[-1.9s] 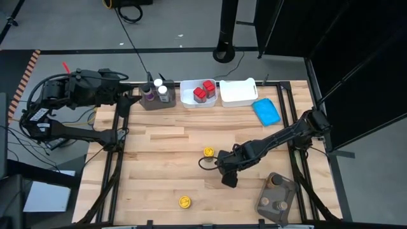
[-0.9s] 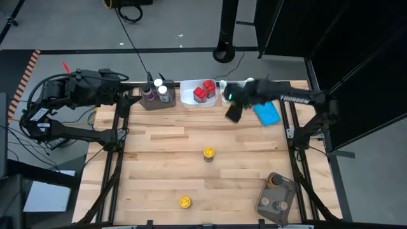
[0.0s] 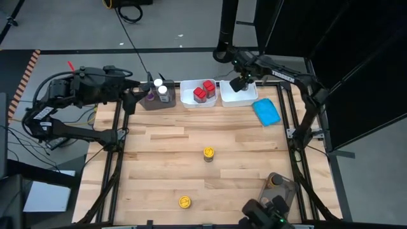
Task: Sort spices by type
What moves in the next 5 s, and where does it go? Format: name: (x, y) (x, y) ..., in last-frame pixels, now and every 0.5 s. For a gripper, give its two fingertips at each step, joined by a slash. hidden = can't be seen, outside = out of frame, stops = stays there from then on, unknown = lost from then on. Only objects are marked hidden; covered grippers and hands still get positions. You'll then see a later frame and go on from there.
robot's right gripper: (241, 84)/(248, 79) (238, 85)/(246, 82) (237, 86)/(246, 83) (237, 85)/(247, 81) (231, 77)/(240, 73) (210, 111)/(213, 101) (207, 144)/(206, 130) (203, 154)/(204, 139) (206, 155)/(207, 140) (206, 156)/(207, 141) (207, 159)/(208, 145)

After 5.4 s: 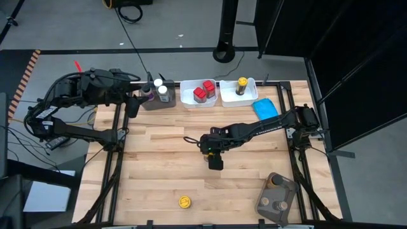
yellow-capped spice jar: (209, 155) (210, 140) (212, 116) (222, 85) (226, 69) (227, 79) (226, 87) stops
robot's right gripper: (208, 158)/(209, 148) (208, 153)/(209, 143) (210, 124)/(211, 114) (222, 88)/(225, 79) (225, 70)/(231, 62) (226, 82)/(231, 75) (223, 90)/(228, 84) (222, 89)/(229, 81) (216, 75)/(223, 66) (192, 120)/(191, 105) (181, 161)/(177, 144)

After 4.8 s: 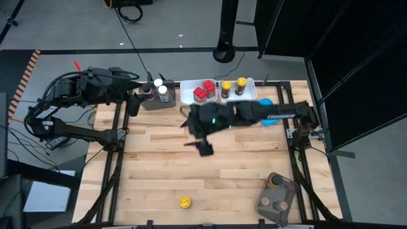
yellow-capped spice jar: (185, 202) (185, 202) (185, 202) (185, 202) hidden hidden hidden hidden hidden (218, 95) (232, 82)
robot's right gripper: (185, 145)/(181, 128) (178, 184)/(173, 167) (181, 210)/(173, 194) (180, 212)/(174, 196) (184, 208)/(178, 193) (185, 206)/(180, 193) (183, 202)/(180, 191) (181, 182)/(179, 171) (192, 141)/(192, 131) (217, 91)/(220, 82) (229, 87)/(234, 80)

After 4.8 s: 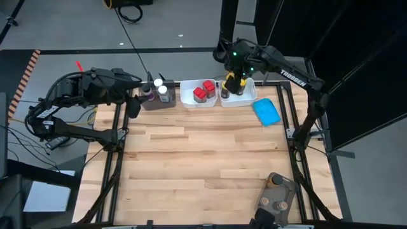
yellow-capped spice jar: (231, 81) (233, 85) (235, 92) stops
robot's left gripper: (142, 85)/(149, 97) (144, 82)/(151, 94) (147, 81)/(155, 92) (152, 81)/(160, 92) (156, 80)/(164, 91) (150, 70)/(158, 82) (124, 62)/(132, 75) (146, 109)/(138, 124) (149, 127)/(139, 139) (150, 130)/(141, 142) (153, 132)/(145, 144)
robot's right gripper: (228, 82)/(233, 75) (230, 84)/(236, 78) (231, 89)/(237, 84) (233, 90)/(240, 85) (233, 90)/(240, 84) (231, 68)/(236, 60) (276, 90)/(278, 80) (268, 114)/(261, 102) (251, 131)/(248, 119) (263, 132)/(257, 121) (261, 132)/(256, 120)

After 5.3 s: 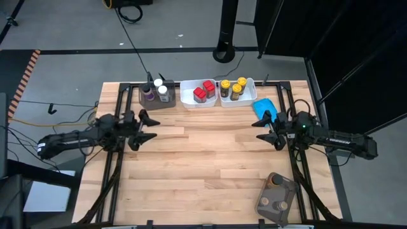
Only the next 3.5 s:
robot's left gripper: (160, 124)/(156, 135) (160, 122)/(158, 133) (160, 117)/(159, 128) stops

